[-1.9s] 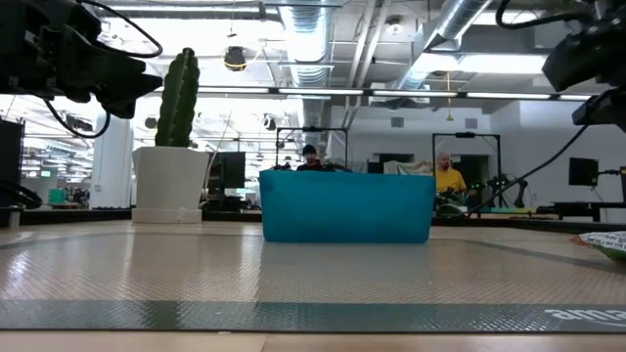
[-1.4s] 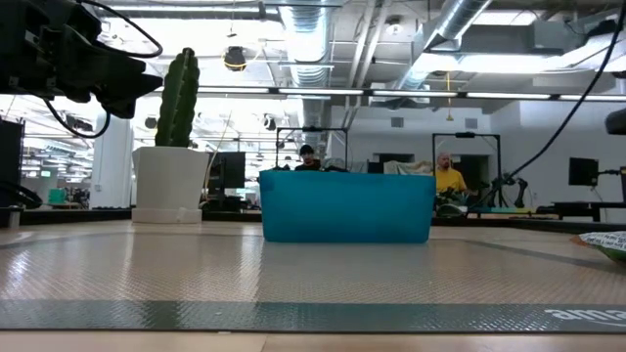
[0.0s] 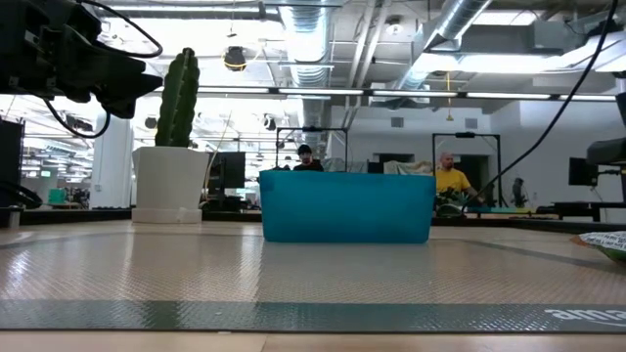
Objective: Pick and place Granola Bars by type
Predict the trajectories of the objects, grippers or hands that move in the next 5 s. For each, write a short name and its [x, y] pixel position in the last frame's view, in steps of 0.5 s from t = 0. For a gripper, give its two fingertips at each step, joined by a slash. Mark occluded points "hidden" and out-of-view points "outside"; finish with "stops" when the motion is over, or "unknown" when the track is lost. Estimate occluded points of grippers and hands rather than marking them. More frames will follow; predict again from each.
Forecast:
green and orange granola bar: hidden hidden [465, 59] [391, 96] [348, 152] [342, 169] hidden hidden hidden hidden hidden
robot's right gripper: outside outside [494, 67]/[486, 78] [354, 75]/[353, 80] [326, 157]/[325, 159] [327, 166]/[325, 167] [338, 151]/[334, 156] [420, 87]/[432, 101] [529, 119]/[564, 125] [617, 201]/outside outside

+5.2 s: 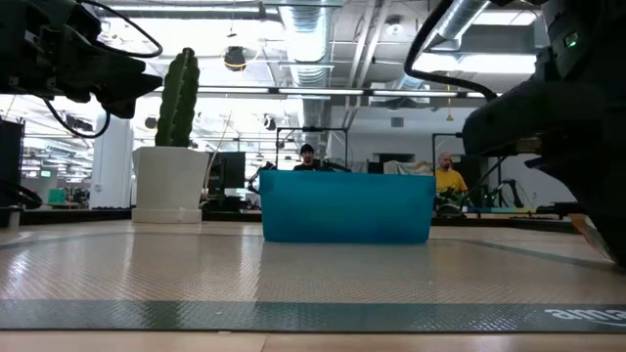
green and orange granola bar: [612, 242] [608, 241] [562, 198] [440, 111] [382, 99] [364, 130] [358, 129] hidden hidden hidden hidden
robot's right gripper: outside outside [569, 212]/[590, 214] [406, 103]/[414, 109] [367, 90]/[365, 96] [354, 125]/[348, 128] [350, 124]/[344, 127] [349, 99]/[338, 109] [445, 84]/[430, 100] [517, 100]/[502, 127] [540, 99]/[510, 121]

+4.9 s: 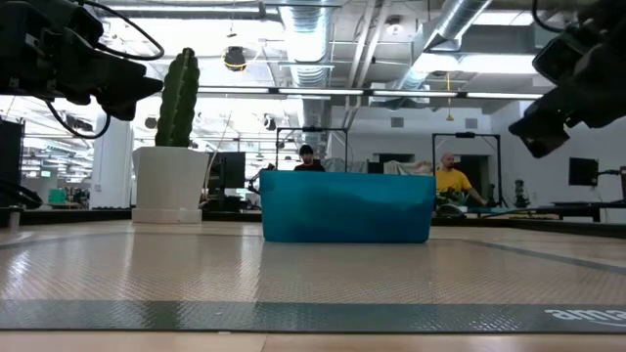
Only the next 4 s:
robot's right gripper: [537, 105]/[511, 128] [538, 93]/[505, 112] [517, 122]/[493, 136] stops

